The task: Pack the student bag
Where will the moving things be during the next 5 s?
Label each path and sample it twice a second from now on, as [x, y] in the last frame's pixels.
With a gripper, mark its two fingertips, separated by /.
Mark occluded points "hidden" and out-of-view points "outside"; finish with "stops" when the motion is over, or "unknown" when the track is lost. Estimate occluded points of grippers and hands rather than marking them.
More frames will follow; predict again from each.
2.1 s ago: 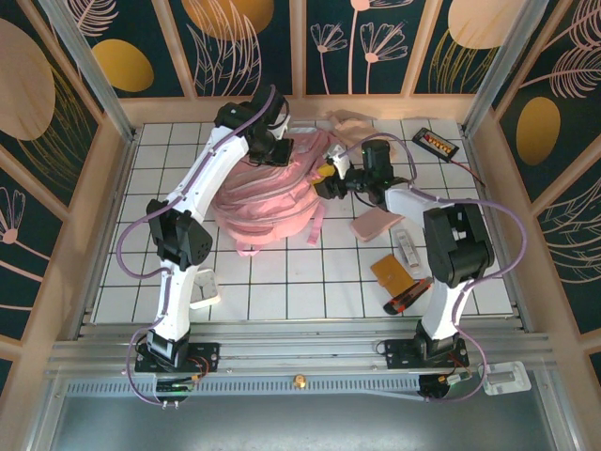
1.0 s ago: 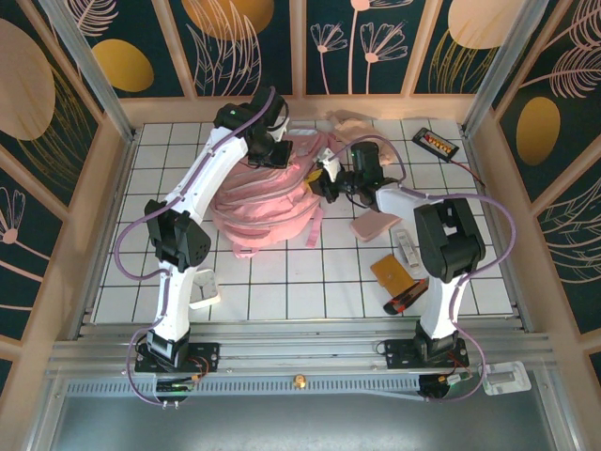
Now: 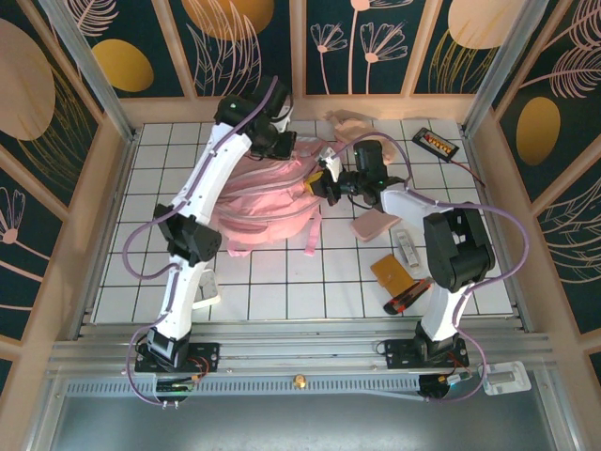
pink backpack: [265, 190] [268, 195] [268, 195] [271, 194] [271, 192] [272, 190] [273, 184] [272, 179] [278, 179] stops
robot's left gripper: [284, 155]/[284, 155] [297, 147]/[297, 147] [291, 162]/[311, 165] [276, 186]/[307, 193] [288, 194]/[302, 197] [301, 190]/[301, 190] [303, 160]/[303, 160] [303, 152]/[303, 152] [279, 159]/[309, 152] [281, 160]/[310, 162] [281, 162]/[312, 167]
robot's right gripper: [306, 185]/[306, 185] [303, 193]/[303, 193] [307, 208]/[307, 208] [313, 213]/[313, 213] [312, 210]/[312, 210] [314, 207]/[315, 207] [304, 204]/[304, 204] [274, 200]/[274, 200] [293, 203]/[293, 203] [303, 203]/[303, 203] [307, 207]/[308, 207]

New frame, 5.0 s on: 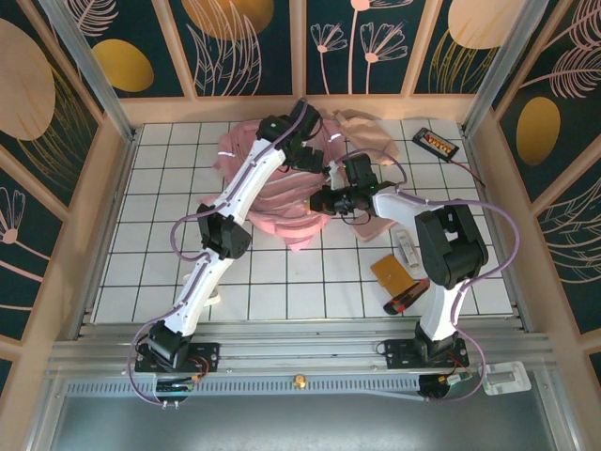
pink backpack: [280, 179] [281, 179] [283, 177] [282, 178] [281, 180] [281, 180] [281, 180] [282, 177] [284, 173] [287, 172] [290, 172]
robot's left gripper: [281, 162]/[312, 167] [274, 159]/[305, 165] [225, 180]/[258, 191] [261, 184]/[281, 201] [252, 173]/[270, 192] [261, 175]/[275, 191] [272, 178]/[284, 195] [287, 188]/[287, 188] [287, 163]/[287, 163] [293, 159]/[294, 159] [291, 156]/[291, 156]
robot's right gripper: [307, 207]/[308, 207] [306, 201]/[306, 201] [304, 194]/[304, 194] [293, 198]/[293, 198] [292, 203]/[292, 203] [292, 204]/[292, 204] [294, 206]/[294, 206] [300, 202]/[300, 202] [297, 184]/[297, 184] [278, 196]/[278, 196] [261, 198]/[261, 198]

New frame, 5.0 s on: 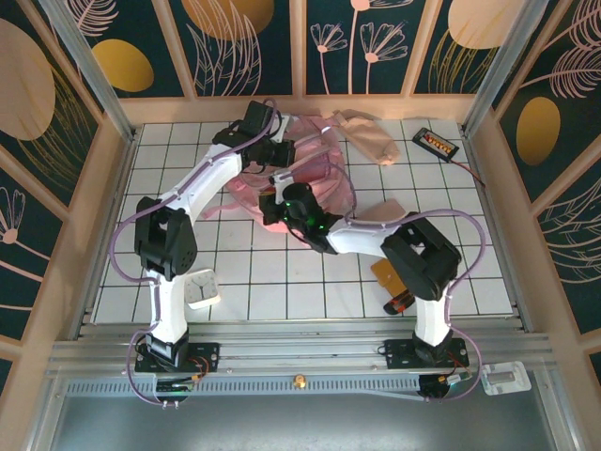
robot's left gripper: [291, 156]/[291, 156] [275, 150]/[275, 150] [292, 153]/[292, 154] [290, 158]/[290, 158] [286, 160]/[295, 163] [245, 194]/[268, 198] [256, 210]/[273, 210] [262, 206]/[276, 207] [266, 207]/[275, 207] [270, 211]/[270, 211] [264, 211]/[266, 211]
robot's right gripper: [261, 197]/[261, 197] [241, 193]/[241, 192] [258, 206]/[270, 205] [295, 166]/[306, 176] [305, 161]/[305, 161] [302, 152]/[302, 152] [302, 154]/[302, 154] stops

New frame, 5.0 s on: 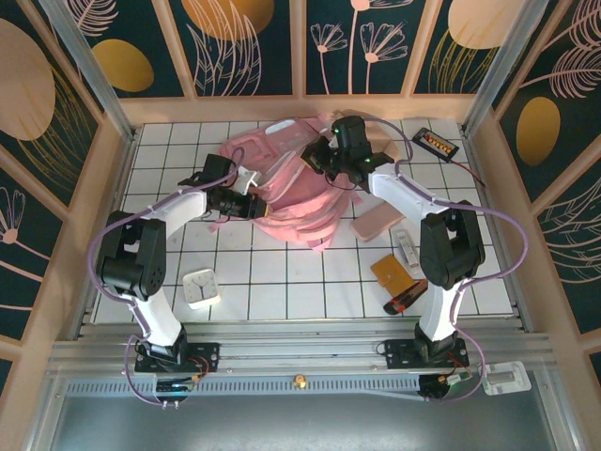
robot's left gripper: [264, 211]/[266, 211] [263, 213]/[267, 214] [264, 217]/[264, 217] [250, 205]/[250, 205] [234, 194]/[234, 194] [203, 175]/[225, 176] [261, 156]/[284, 180] [259, 140]/[281, 158] [270, 151]/[272, 152] stops
robot's right gripper: [303, 157]/[303, 158] [304, 158]/[304, 158] [304, 158]/[304, 158] [307, 163]/[308, 163] [308, 164]/[308, 165] [302, 152]/[303, 152] [293, 141]/[294, 141] [294, 139]/[295, 140] [338, 125]/[348, 139] [387, 145]/[398, 160] [391, 141]/[405, 156]

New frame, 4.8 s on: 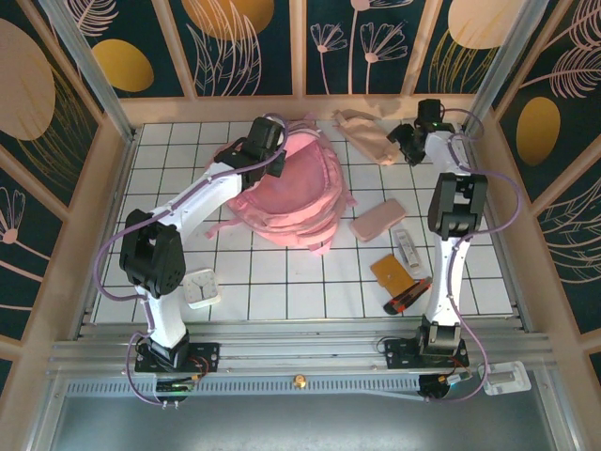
beige fabric pouch: [368, 137] [368, 138] [366, 153] [365, 151] [351, 157] [324, 167] [297, 177] [291, 180] stops
robot's right gripper: [392, 141]/[405, 156] [383, 146]/[399, 159] [394, 161]/[394, 161] [396, 158]/[396, 158] [387, 165]/[388, 165] [331, 176]/[332, 176] [302, 167]/[319, 175] [357, 148]/[383, 165] [380, 205]/[404, 227] [368, 211]/[391, 229] [373, 210]/[389, 223]

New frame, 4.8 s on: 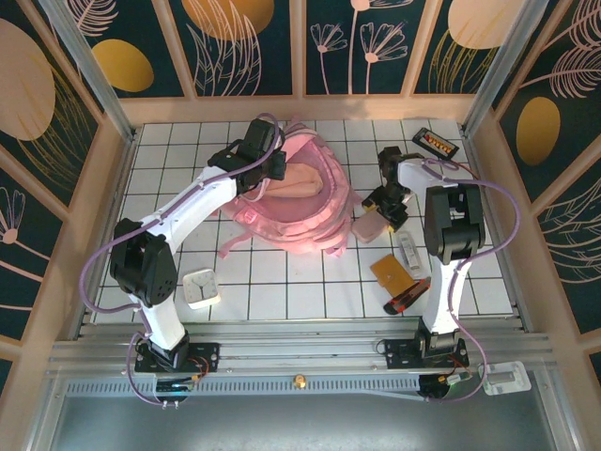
pink backpack: [288, 190] [288, 190] [288, 190] [288, 190] [288, 190] [288, 189] [288, 188] [294, 186] [297, 184] stops
pink rectangular case: [377, 221] [386, 195] [315, 162] [292, 175] [292, 175] hidden hidden hidden hidden hidden hidden
robot's left gripper: [272, 159]/[274, 160] [271, 157]/[274, 158] [274, 156]/[276, 156] [274, 155]/[276, 156] [273, 150]/[301, 153] [212, 162]/[246, 157] [199, 193]/[222, 177] [215, 189]/[230, 173] [236, 189]/[246, 173] [235, 197]/[246, 181] [238, 192]/[247, 178]
robot's right gripper: [370, 213]/[388, 228] [383, 186]/[399, 201] [309, 149]/[325, 163] [290, 159]/[309, 178] [347, 146]/[364, 168] [320, 162]/[344, 180] [314, 196]/[341, 211] [346, 182]/[355, 189] [347, 168]/[356, 174] stops

